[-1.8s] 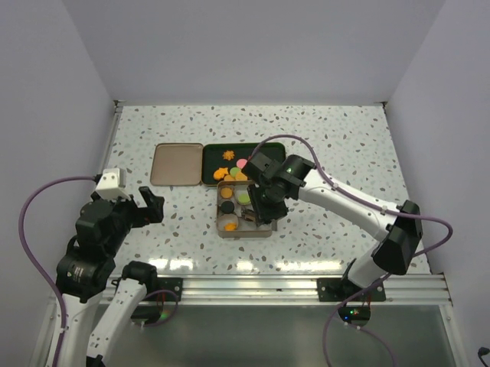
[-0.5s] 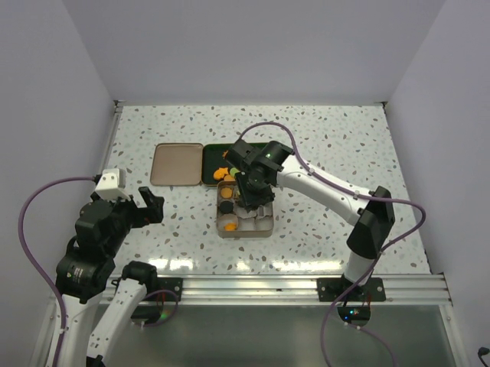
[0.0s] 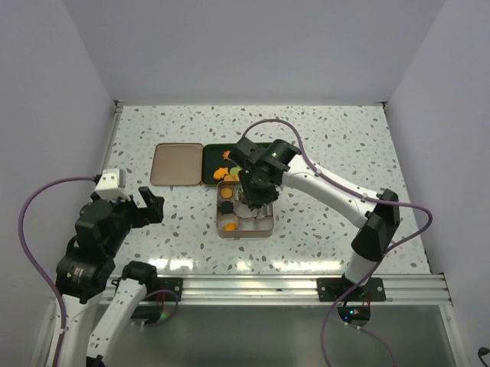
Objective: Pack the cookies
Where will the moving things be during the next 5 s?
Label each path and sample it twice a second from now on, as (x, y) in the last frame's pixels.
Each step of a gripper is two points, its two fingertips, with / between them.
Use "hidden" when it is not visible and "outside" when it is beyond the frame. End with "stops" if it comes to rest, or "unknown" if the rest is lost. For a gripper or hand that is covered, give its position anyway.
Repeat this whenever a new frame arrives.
metal tongs: (251, 201) (255, 197) (254, 209) (252, 212) (247, 183) (244, 165) (244, 167) (246, 171) (247, 173) (245, 170) (243, 160)
black round cookie: (242, 196) (243, 193) (243, 205) (244, 212) stops
robot's right gripper: (253, 207)/(262, 205) (255, 206)/(265, 203) (256, 216)/(265, 213) (252, 216)/(266, 212) (245, 191)/(260, 187) (241, 174)/(255, 171) (242, 175)/(255, 173) (243, 177)/(256, 174) (244, 179)/(255, 176) (246, 181)/(256, 179) (241, 167)/(251, 166)

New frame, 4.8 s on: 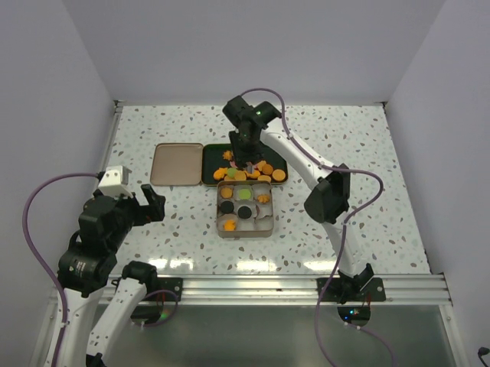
metal tongs: (242, 163) (245, 155) (259, 156) (275, 187) (279, 203) (276, 207) (276, 209) (271, 186) (265, 169) (267, 161) (268, 171)
pink round cookie: (235, 163) (237, 157) (246, 155) (261, 186) (265, 203) (264, 208) stops
robot's right gripper: (241, 168)/(250, 166) (243, 161)/(253, 160) (259, 163)/(270, 162) (284, 200)/(295, 199) (277, 208)/(288, 207) (276, 213)/(287, 211) (276, 213)/(289, 211) (270, 191)/(284, 188) (263, 175)/(276, 172) (262, 165)/(274, 163) (265, 176)/(276, 174)

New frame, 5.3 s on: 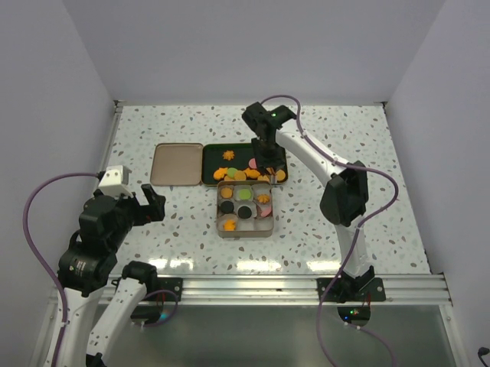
metal tongs: (268, 171) (259, 151) (242, 185) (238, 213) (238, 211) (242, 196) (256, 153) (258, 160) (259, 169) (260, 174) (259, 169)
orange round cookie: hidden (251, 154) (226, 176) (222, 216) stops
robot's right gripper: (265, 174)/(274, 172) (257, 155)/(266, 155) (245, 191)/(254, 189) (239, 218)/(246, 216) (240, 222)/(251, 219) (237, 198)/(250, 194) (254, 160)/(267, 158) (254, 165)/(266, 163) (254, 169)/(266, 168) (256, 177)/(268, 177) (254, 177)/(266, 176)

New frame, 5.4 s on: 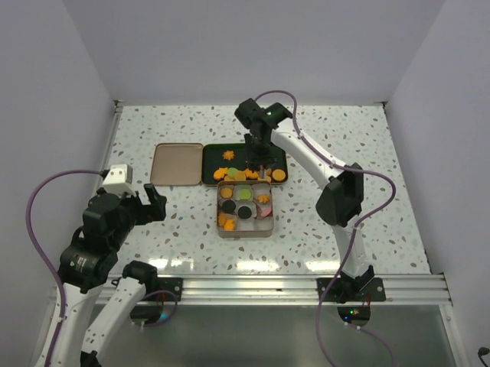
metal tongs: (258, 165) (258, 163) (266, 195) (263, 221) (266, 228) (260, 216) (242, 186) (231, 158) (235, 163) (237, 167) (257, 166)
pink round cookie: hidden hidden (250, 184) (244, 216) (244, 220) (245, 226) stops
robot's right gripper: (255, 171)/(263, 170) (256, 161)/(264, 161) (265, 208)/(273, 206) (264, 226)/(272, 225) (265, 236)/(273, 234) (266, 233)/(280, 230) (243, 194)/(258, 191) (229, 164)/(243, 162) (231, 170)/(244, 167) (233, 171)/(242, 169) (251, 152)/(260, 151)

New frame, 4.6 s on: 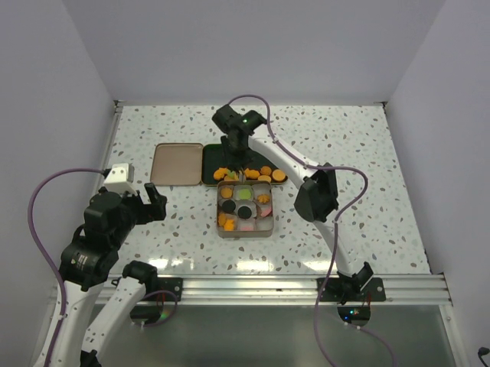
metal tongs: (237, 166) (260, 166) (277, 192) (282, 223) (284, 230) (287, 228) (301, 211) (317, 189) (325, 186) (322, 198) (323, 197)
orange flower-shaped cookie: hidden (262, 152) (262, 179) (262, 212) (263, 220) stops
robot's right gripper: (233, 169)/(242, 168) (255, 153)/(264, 152) (282, 206)/(291, 205) (281, 233)/(290, 232) (284, 238)/(294, 237) (286, 239)/(299, 237) (290, 207)/(305, 206) (314, 180)/(327, 182) (318, 190)/(330, 192) (313, 207)/(325, 209) (312, 207)/(331, 211)

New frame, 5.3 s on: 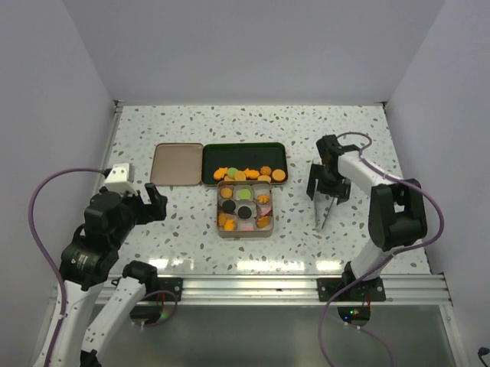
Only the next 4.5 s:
tan square tin lid: (177, 164) (177, 164) (177, 164) (177, 164) (177, 164) (177, 164) (175, 161) (167, 142) (153, 105) (171, 99)
robot's left gripper: (138, 199)/(166, 197) (145, 197)/(172, 195) (148, 183)/(175, 179) (141, 175)/(165, 168) (146, 175)/(170, 169) (144, 170)/(164, 163) (147, 167)/(155, 164) (145, 165)/(145, 165) (124, 119)/(124, 119) (136, 107)/(136, 107)
robot's right gripper: (314, 199)/(337, 203) (311, 180)/(337, 186) (281, 197)/(307, 198) (293, 207)/(320, 209) (282, 202)/(308, 202) (271, 195)/(296, 192) (270, 195)/(295, 191) (270, 193)/(294, 189) (233, 152)/(255, 161) (209, 100)/(217, 129)

